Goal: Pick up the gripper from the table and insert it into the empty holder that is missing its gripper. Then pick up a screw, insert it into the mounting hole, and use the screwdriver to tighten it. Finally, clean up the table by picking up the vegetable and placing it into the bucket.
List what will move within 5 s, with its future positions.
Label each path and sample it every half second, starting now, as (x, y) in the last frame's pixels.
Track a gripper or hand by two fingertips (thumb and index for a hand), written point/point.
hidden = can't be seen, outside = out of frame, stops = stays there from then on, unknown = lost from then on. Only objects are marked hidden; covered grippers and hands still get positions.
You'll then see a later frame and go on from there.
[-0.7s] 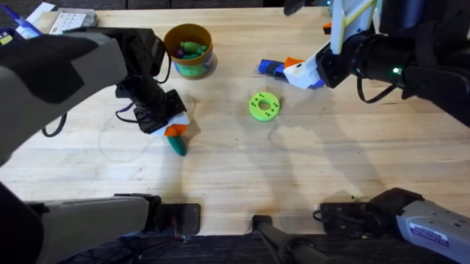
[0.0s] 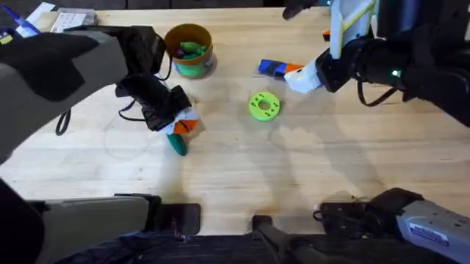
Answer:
dark green toy cucumber: (175, 142) (175, 142) (175, 142) (175, 143) (181, 92) (184, 47) (186, 45) (179, 47) (175, 49) stops
left gripper: (187, 133)/(191, 131) (170, 142)/(189, 131) (153, 152)/(187, 131) (166, 150)/(185, 139) (174, 95)/(189, 88) (177, 51)/(191, 40) (177, 51)/(199, 31) (164, 37)/(198, 12) (155, 35)/(191, 19) (151, 46)/(187, 47) (151, 49)/(187, 54)
right gripper: (286, 66)/(323, 34) (285, 70)/(321, 39) (284, 73)/(319, 45) (284, 73)/(319, 45) (284, 73)/(319, 45) (284, 73)/(319, 45) (284, 73)/(319, 45) (292, 67)/(332, 39) (302, 61)/(347, 38) (310, 60)/(358, 42) (313, 60)/(360, 43)

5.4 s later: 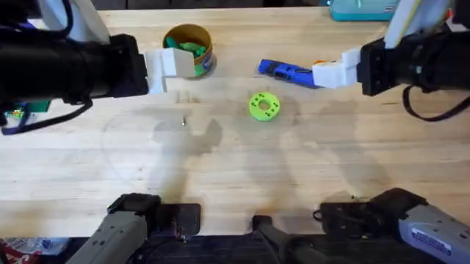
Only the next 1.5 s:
blue electric screwdriver: (292, 74) (292, 74) (294, 94) (297, 113)
left gripper: (151, 53)/(188, 56) (149, 69)/(187, 71) (142, 72)/(181, 73) (134, 75)/(176, 75)
right gripper: (315, 62)/(363, 45) (327, 67)/(375, 54) (335, 72)/(381, 62) (344, 77)/(387, 71)
human hand: outside (306, 208)/(314, 195) (297, 172)/(310, 159) (288, 136)/(306, 124)

